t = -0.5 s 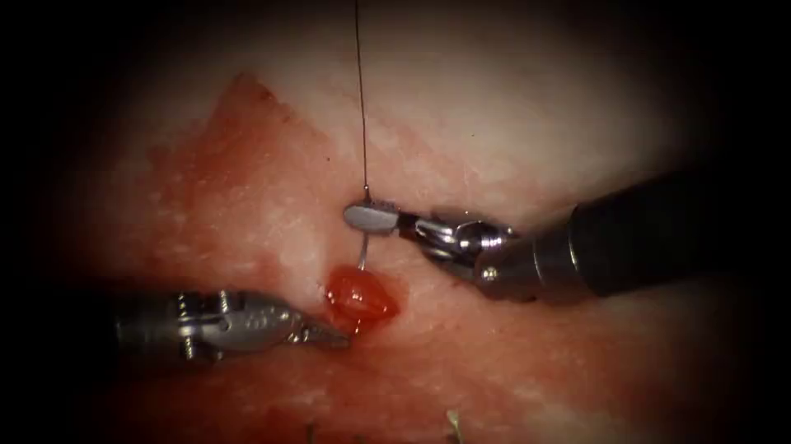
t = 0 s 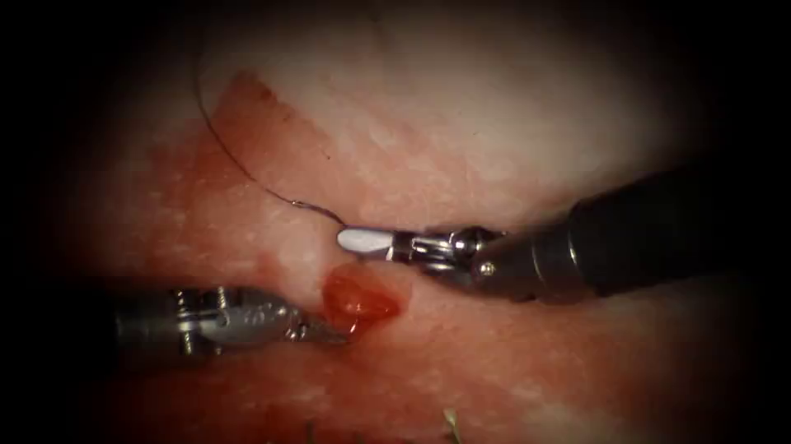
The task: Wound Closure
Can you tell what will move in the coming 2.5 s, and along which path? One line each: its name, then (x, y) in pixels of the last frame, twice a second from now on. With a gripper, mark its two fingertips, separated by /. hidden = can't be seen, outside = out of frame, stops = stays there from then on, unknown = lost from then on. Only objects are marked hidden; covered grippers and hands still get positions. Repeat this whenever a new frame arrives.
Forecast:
curved suture needle with thread: (335, 222) (357, 216) (357, 221) (365, 217) (373, 213) (376, 212)
left gripper: (349, 337)/(346, 343) (349, 324)/(346, 333) (346, 323)/(344, 334) (338, 307)/(336, 327) (330, 287)/(330, 319) (325, 254)/(329, 311)
right gripper: (337, 238)/(342, 241) (346, 236)/(347, 232) (365, 232)/(352, 206) (380, 252)/(384, 209) (399, 275)/(413, 214) (429, 303)/(434, 227)

